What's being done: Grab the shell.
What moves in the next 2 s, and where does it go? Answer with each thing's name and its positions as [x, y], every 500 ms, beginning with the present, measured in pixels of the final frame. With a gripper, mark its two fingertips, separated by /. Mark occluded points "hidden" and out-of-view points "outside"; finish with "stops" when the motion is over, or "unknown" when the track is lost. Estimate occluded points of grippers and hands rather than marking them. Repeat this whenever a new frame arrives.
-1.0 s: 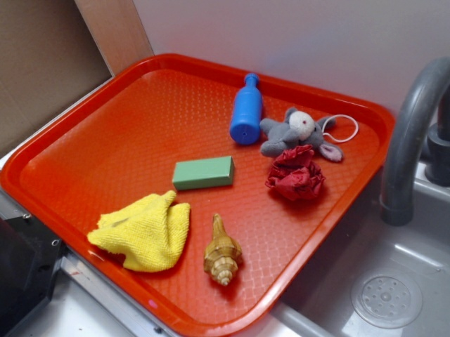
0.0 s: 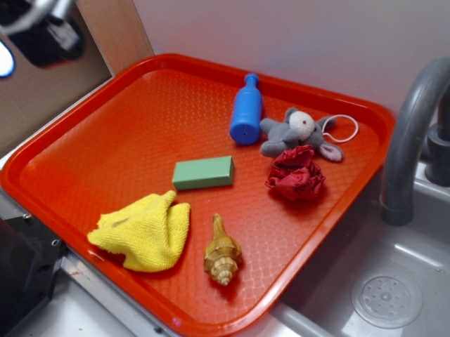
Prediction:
black robot gripper: [8, 76]/[44, 66] [106, 163]/[157, 147] [185, 225]/[244, 206] [206, 271]/[259, 254] [207, 287]/[254, 272]

